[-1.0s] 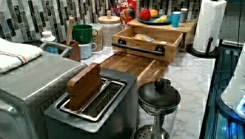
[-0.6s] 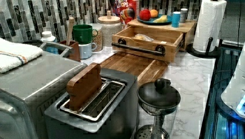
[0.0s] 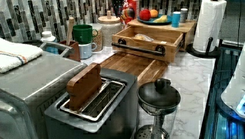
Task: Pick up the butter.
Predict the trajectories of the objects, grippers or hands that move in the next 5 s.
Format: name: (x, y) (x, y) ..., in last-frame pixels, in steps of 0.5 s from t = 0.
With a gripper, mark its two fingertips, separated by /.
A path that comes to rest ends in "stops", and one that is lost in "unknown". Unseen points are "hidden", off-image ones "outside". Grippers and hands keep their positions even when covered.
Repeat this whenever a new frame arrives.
black robot gripper: (118, 17)/(120, 15) (133, 23)/(135, 21) (141, 20)/(144, 18) (147, 18)/(152, 16) (146, 16)/(162, 15) (150, 24)/(168, 24) (152, 35)/(169, 36) (153, 41)/(167, 43) (156, 43)/(167, 44) (158, 44)/(166, 45) (158, 43)/(164, 44)

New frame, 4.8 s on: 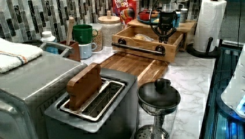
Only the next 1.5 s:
small white butter block: (163, 45) (158, 40) (164, 36) (164, 29)
black robot gripper: (160, 45)/(165, 45) (155, 40)/(162, 41) (160, 36)/(168, 37) (160, 28)/(169, 29)

